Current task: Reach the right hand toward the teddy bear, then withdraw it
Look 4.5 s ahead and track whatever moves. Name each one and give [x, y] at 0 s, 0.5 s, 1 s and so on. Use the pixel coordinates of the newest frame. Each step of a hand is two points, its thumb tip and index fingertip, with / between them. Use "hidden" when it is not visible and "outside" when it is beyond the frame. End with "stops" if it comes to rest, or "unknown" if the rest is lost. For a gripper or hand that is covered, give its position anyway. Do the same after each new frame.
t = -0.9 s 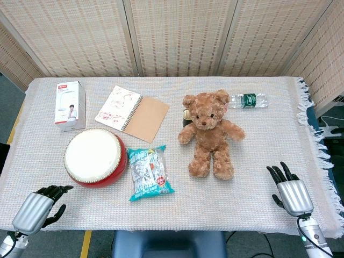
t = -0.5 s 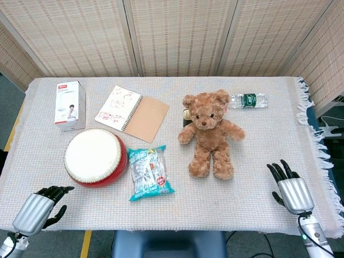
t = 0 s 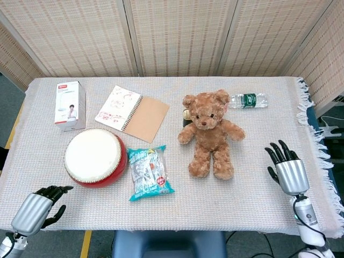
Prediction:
right robot hand: [269, 168]/[266, 148] [251, 150]/[246, 133] [240, 139]/[235, 127] [238, 136]/[234, 126] [241, 135]/[237, 126] [242, 134]/[239, 125] [243, 135]/[241, 125] [244, 133]/[242, 123] [248, 137]/[247, 125] [255, 144]/[255, 131]

